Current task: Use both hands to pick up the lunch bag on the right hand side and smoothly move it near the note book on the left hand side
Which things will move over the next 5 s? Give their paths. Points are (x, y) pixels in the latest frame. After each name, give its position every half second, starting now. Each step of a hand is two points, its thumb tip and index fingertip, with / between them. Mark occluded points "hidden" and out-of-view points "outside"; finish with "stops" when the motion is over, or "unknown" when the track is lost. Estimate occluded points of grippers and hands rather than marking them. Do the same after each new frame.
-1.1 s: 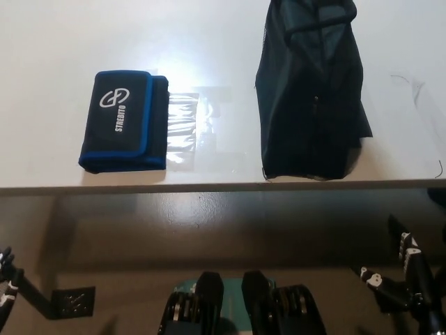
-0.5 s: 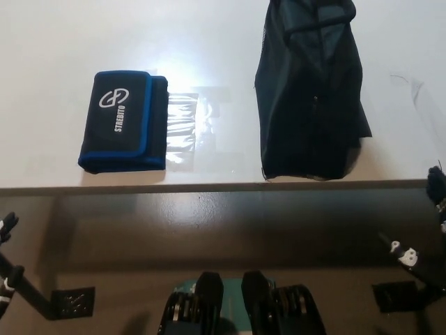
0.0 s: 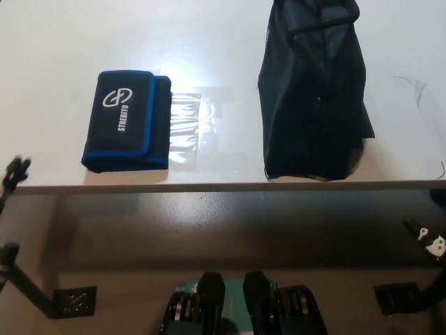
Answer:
dark lunch bag: (311, 87) (311, 87) (311, 87) (311, 87) (304, 83) (287, 79) (253, 79) (221, 81) (198, 83) (203, 83) (211, 81)
left robot hand: (13, 246)/(18, 158) (80, 131)/(99, 47) (147, 65)/(166, 9) (195, 57)/(219, 12) (237, 51)/(256, 22) (245, 53)/(263, 24) (210, 67)/(226, 34) (176, 66)/(187, 40) (155, 50)/(158, 37) (143, 54)/(142, 42) (114, 81)/(110, 62)
right robot hand: (406, 221)/(445, 154) (419, 158)/(445, 108) (412, 98)/(445, 51) (377, 61)/(418, 21) (332, 49)/(366, 18) (302, 47)/(334, 16) (260, 48)/(289, 16) (222, 50)/(250, 17) (193, 53)/(222, 19) (219, 61)/(252, 26) (272, 87)/(316, 40)

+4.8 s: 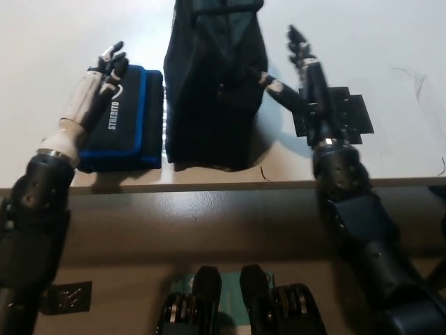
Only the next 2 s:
dark lunch bag: (215, 80) (205, 82) stops
left robot hand: (125, 60)/(122, 43) (98, 113)/(92, 91) (45, 204)/(46, 167) (18, 247)/(25, 198) (1, 274)/(13, 217)
right robot hand: (250, 68)/(291, 27) (305, 114)/(354, 59) (370, 192)/(429, 135) (375, 217)/(430, 169) (378, 232)/(430, 190)

